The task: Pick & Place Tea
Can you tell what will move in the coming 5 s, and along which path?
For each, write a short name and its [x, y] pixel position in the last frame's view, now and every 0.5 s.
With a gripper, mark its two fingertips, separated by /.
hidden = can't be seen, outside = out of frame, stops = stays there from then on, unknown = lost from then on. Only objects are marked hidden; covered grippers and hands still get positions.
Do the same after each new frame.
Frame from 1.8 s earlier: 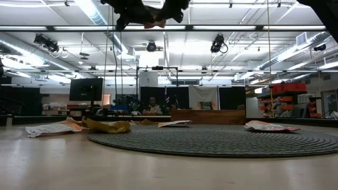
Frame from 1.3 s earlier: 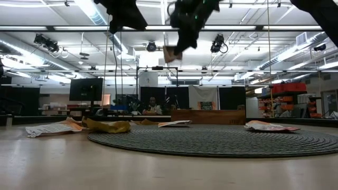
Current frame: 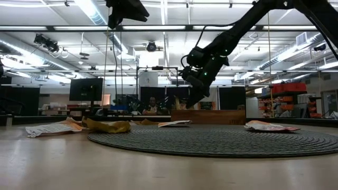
yellow tea packet: [145, 122] [145, 122] [145, 122] [145, 122] [145, 122] [145, 122] [148, 109] [161, 62] [164, 53] [165, 52] [169, 51]
robot's left gripper: [146, 21]/[148, 16] [146, 21]/[148, 17] [132, 53]/[135, 50] [134, 101]/[144, 96] [130, 122]/[143, 118] [133, 125]/[141, 124] [140, 112]/[140, 112] [155, 59]/[155, 59] [158, 56]/[158, 56] [159, 55]/[159, 55] [160, 53]/[161, 53]
robot's right gripper: [187, 108]/[187, 108] [186, 108]/[187, 109] [183, 69]/[186, 73] [179, 28]/[182, 36] [178, 23]/[181, 31] [178, 23]/[181, 31] [185, 33]/[187, 39] [182, 31]/[184, 41] [164, 40]/[169, 51] [169, 46]/[175, 56] [172, 49]/[172, 49]

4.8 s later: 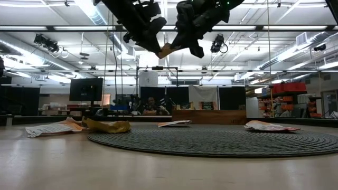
yellow tea packet: [166, 51] [174, 57] [187, 84] [187, 100] [187, 104] stops
white and orange tea packet: [71, 124] [71, 124] [71, 124] [71, 124] [71, 124] [71, 124] [71, 124] [71, 124] [72, 124] [77, 123] [104, 103]
white and orange tea packet: [54, 129] [54, 129] [54, 129] [54, 129] [54, 129] [54, 129] [54, 129] [54, 129] [53, 129] [46, 129] [35, 128]
robot's left gripper: [160, 53]/[160, 53] [149, 59]/[154, 58] [141, 54]/[150, 52] [141, 54]/[149, 52] [141, 55]/[150, 52] [123, 71]/[132, 66] [82, 84]/[98, 80] [55, 111]/[79, 108] [60, 129]/[84, 125] [67, 130]/[76, 129] [98, 106]/[98, 106]
robot's right gripper: [171, 48]/[172, 50] [180, 51]/[180, 51] [189, 80]/[189, 80] [190, 100]/[190, 100] [186, 100]/[186, 100] [186, 76]/[189, 78] [180, 52]/[184, 59] [177, 56]/[180, 64] [176, 54]/[178, 62] [175, 53]/[177, 61] [175, 51]/[177, 60]

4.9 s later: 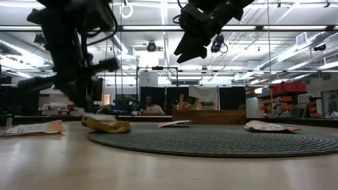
white and orange tea packet: [95, 115] [140, 56] [154, 38] [152, 40] [153, 44] hidden hidden hidden hidden [158, 1] [159, 5]
robot's left gripper: [89, 115]/[89, 115] [137, 58]/[137, 58] [152, 36]/[152, 36] [152, 37]/[152, 37] [150, 35]/[151, 34] [137, 13]/[142, 5] outside outside outside outside [154, 3]/[154, 3]
robot's right gripper: [175, 55]/[178, 62] [168, 34]/[166, 50] [162, 30]/[162, 48] [160, 34]/[160, 44] [162, 43]/[162, 44] [159, 21]/[159, 21] outside outside outside outside/[172, 1] outside/[166, 0]

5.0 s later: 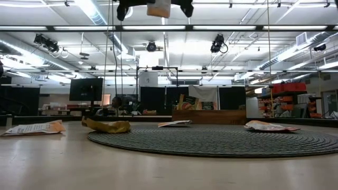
white and orange tea packet: [159, 5] [160, 8] [159, 10] [171, 24] [190, 46] [217, 71] [229, 93] [226, 101] [227, 105] [229, 108] [231, 109]
robot's left gripper: [154, 3]/[154, 3] [155, 6]/[155, 6] [155, 6]/[155, 6] [152, 12]/[153, 10] [146, 24]/[147, 21] [150, 18]/[152, 14] [153, 13]/[154, 9] stops
robot's right gripper: outside/[166, 0] outside/[161, 7] [161, 4]/[161, 10] [163, 13]/[163, 13] [188, 40]/[188, 40] [227, 71]/[227, 71] [233, 91]/[233, 91] [227, 100]/[227, 100] [226, 98]/[227, 98] [227, 99]/[228, 99] [224, 96]/[226, 95]

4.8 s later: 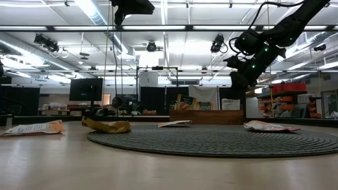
white and orange tea packet: [35, 128] [35, 128] [35, 128] [35, 129] [34, 129] [50, 114] [82, 81] [130, 16] [143, 2] [149, 1] hidden
robot's left gripper: [153, 13]/[154, 9] [134, 36]/[137, 32] [87, 72]/[91, 65] [56, 110]/[53, 109] [27, 134]/[19, 135] [27, 134]/[25, 134] [81, 82]/[81, 81] [127, 22]/[127, 22] [138, 6]/[138, 6] [143, 3]/[143, 3] outside
robot's right gripper: [227, 99]/[229, 98] [217, 78]/[220, 79] [200, 46]/[200, 51] [197, 39]/[197, 45] [196, 37]/[196, 44] [195, 40]/[196, 46] [194, 38]/[195, 44] [176, 9]/[177, 16] outside/[163, 8] outside/[147, 7] outside

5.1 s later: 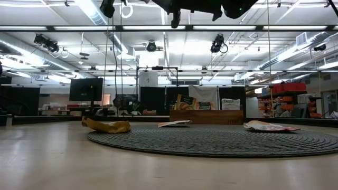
white and orange tea packet: hidden hidden [172, 15] [222, 65] [229, 95] [230, 104] [229, 106] [229, 108] stops
robot's left gripper: outside outside outside outside outside outside outside [141, 6]/[144, 1] [131, 21]/[135, 17] [117, 19]/[119, 14] [114, 19]/[116, 15]
robot's right gripper: outside outside [177, 12]/[177, 12] [224, 59]/[224, 59] [228, 87]/[228, 87] [229, 97]/[229, 97] [227, 99]/[227, 99] [226, 97]/[227, 95] [193, 57]/[202, 63] [180, 79]/[193, 84] [179, 103]/[195, 106]

